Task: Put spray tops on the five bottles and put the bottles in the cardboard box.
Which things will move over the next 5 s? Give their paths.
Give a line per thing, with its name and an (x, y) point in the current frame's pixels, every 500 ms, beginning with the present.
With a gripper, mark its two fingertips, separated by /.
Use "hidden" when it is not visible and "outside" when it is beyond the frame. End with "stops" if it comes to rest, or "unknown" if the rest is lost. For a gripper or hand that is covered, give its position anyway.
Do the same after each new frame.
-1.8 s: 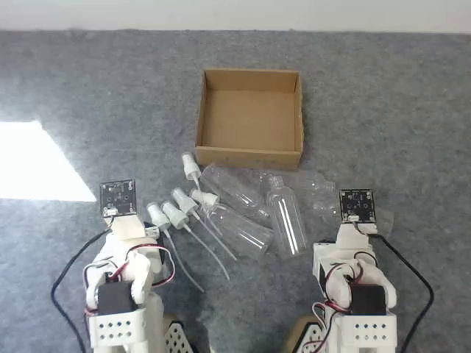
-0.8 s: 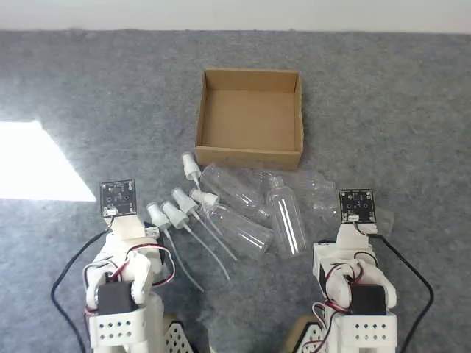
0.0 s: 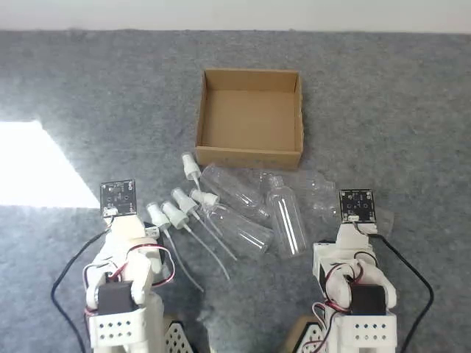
right gripper: (343, 237)/(349, 237) (343, 237)/(349, 237) (343, 237)/(349, 237) (345, 235)/(351, 234) (349, 224)/(355, 223) (356, 203)/(363, 202) (357, 198)/(367, 195) (347, 205)/(364, 198) (317, 206)/(342, 194) (295, 198)/(325, 185) (274, 190)/(307, 176)

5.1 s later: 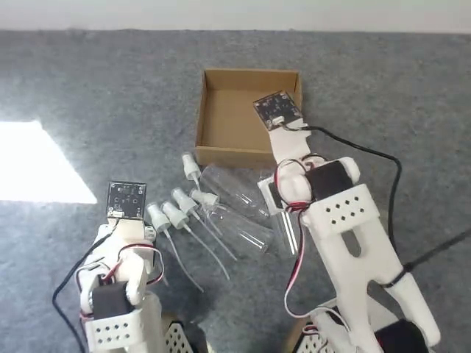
right gripper: (269, 188)/(303, 174) (260, 196)/(295, 182) (262, 204)/(296, 189) (263, 207)/(298, 192) (265, 207)/(299, 193) (267, 212)/(301, 197) (268, 215)/(301, 201) (267, 217)/(299, 204) (266, 220)/(298, 207) (266, 220)/(297, 207) (269, 213)/(300, 199)

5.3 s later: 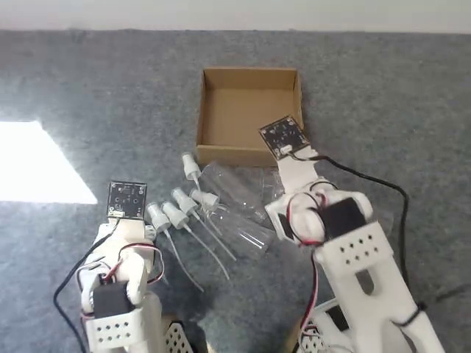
white spray top with tube: (198, 185) (198, 185) (198, 185) (198, 185) (198, 185) (198, 185) (197, 186) (190, 191) (184, 196) (181, 196) (178, 196)
clear plastic bottle: (238, 229) (238, 229) (238, 229) (238, 229) (238, 229) (238, 229) (237, 230) (235, 233) (232, 236) (230, 240) (227, 245)
white spray top with tube: (169, 236) (169, 236) (169, 236) (169, 236) (169, 236) (169, 236) (168, 237) (165, 239) (162, 241) stops
white spray top with tube: (190, 231) (190, 231) (190, 231) (190, 231) (190, 231) (190, 231) (189, 232) (185, 235) (182, 238) (180, 239) (178, 240)
white spray top with tube: (197, 217) (197, 217) (197, 217) (197, 217) (197, 217) (197, 217) (197, 217) (194, 220) (192, 222) stops
left gripper: (130, 227)/(135, 227) (125, 215)/(131, 216) (120, 197)/(126, 198) (130, 178)/(137, 179) (145, 167)/(160, 164) (159, 167)/(180, 161) (169, 169)/(193, 161) (168, 171)/(189, 164) (166, 174)/(185, 166) (164, 173)/(180, 166) (162, 172)/(175, 166)
right gripper: (271, 208)/(303, 193) (273, 205)/(308, 189) stops

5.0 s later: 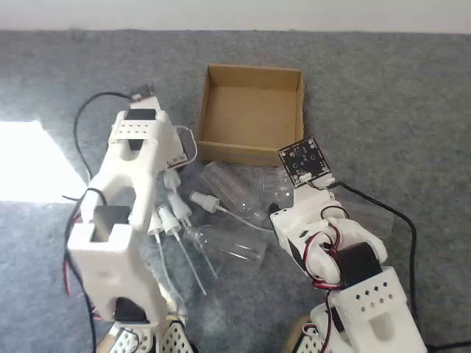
clear plastic bottle: (294, 204) (294, 204) (294, 204) (292, 200) (280, 196) (265, 192) (249, 188) (239, 199) (229, 210) (227, 215) (227, 218)
white spray top with tube: (178, 196) (166, 186) (153, 175) (136, 157) (123, 150) (111, 146) (99, 143) (102, 146) (105, 149) (122, 153) (143, 156)
left gripper: (162, 172)/(175, 166) (148, 160)/(162, 153) (135, 147)/(148, 140) (113, 125)/(130, 115) (94, 120)/(111, 108) (75, 119)/(92, 104) (56, 118)/(73, 101) (59, 123)/(76, 106) (61, 128)/(79, 112) (80, 129)/(100, 114) (104, 129)/(127, 115)
right gripper: (273, 204)/(309, 188) (273, 204)/(309, 188) (273, 204)/(309, 188) (271, 198)/(307, 182) (256, 193)/(293, 174) (239, 189)/(275, 166) (222, 184)/(257, 158) (214, 199)/(243, 169) (206, 215)/(229, 181) (204, 221)/(225, 185) (202, 225)/(224, 188)

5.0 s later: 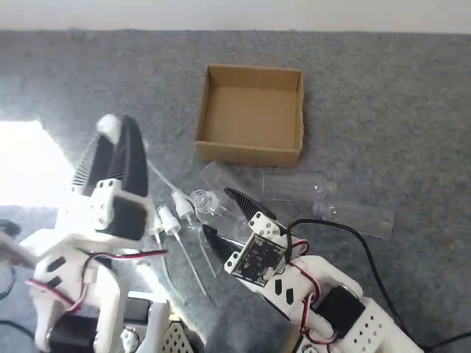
clear plastic bottle: (227, 218) (227, 218) (230, 217) (232, 216) (235, 214) (238, 212) stops
white spray top with tube: (143, 156) (169, 166) (192, 175) (206, 179) (212, 183) (216, 188) (220, 191) (223, 195) stops
left gripper: (104, 129)/(127, 115) (140, 135)/(166, 126) (168, 143)/(194, 137) (185, 146)/(210, 145) (193, 147)/(218, 149) (192, 147)/(217, 150) (185, 144)/(211, 149) (178, 142)/(204, 147) (160, 135)/(188, 136) (166, 140)/(194, 142) (169, 145)/(195, 147)
right gripper: (202, 225)/(224, 188) (202, 225)/(224, 188) (204, 224)/(227, 188) (206, 222)/(229, 188) (208, 219)/(233, 186) (210, 217)/(236, 184) stops

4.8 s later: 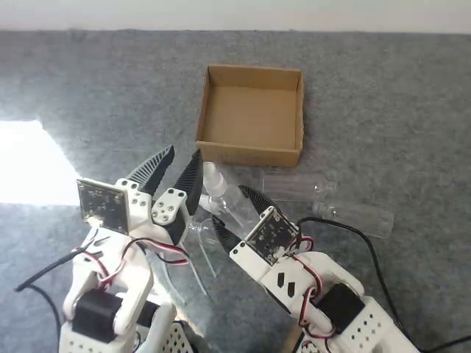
clear plastic bottle: (241, 212) (242, 212) (242, 213) (240, 212) (239, 210) (238, 207) (240, 207) (241, 210) (246, 208) (251, 206) (255, 204)
white spray top with tube: (224, 196) (223, 194) (224, 196) (222, 194) (220, 192) (219, 188) (226, 190) (232, 197) (239, 195) (246, 193) (252, 191)
left gripper: (173, 145)/(199, 148) (163, 145)/(189, 146) (177, 147)/(203, 151) (156, 142)/(182, 143) (130, 139)/(157, 135) (149, 146)/(174, 143) (184, 154)/(208, 157) (191, 157)/(215, 163) (162, 157)/(186, 159) (133, 158)/(157, 156) (110, 163)/(132, 158)
right gripper: (212, 215)/(238, 185) (213, 215)/(240, 185) (213, 215)/(239, 186) (211, 214)/(238, 184) (210, 213)/(238, 182) (208, 210)/(236, 179) (210, 207)/(239, 176) (211, 207)/(240, 176) (217, 203)/(247, 174) (222, 199)/(254, 172) (227, 195)/(260, 170)

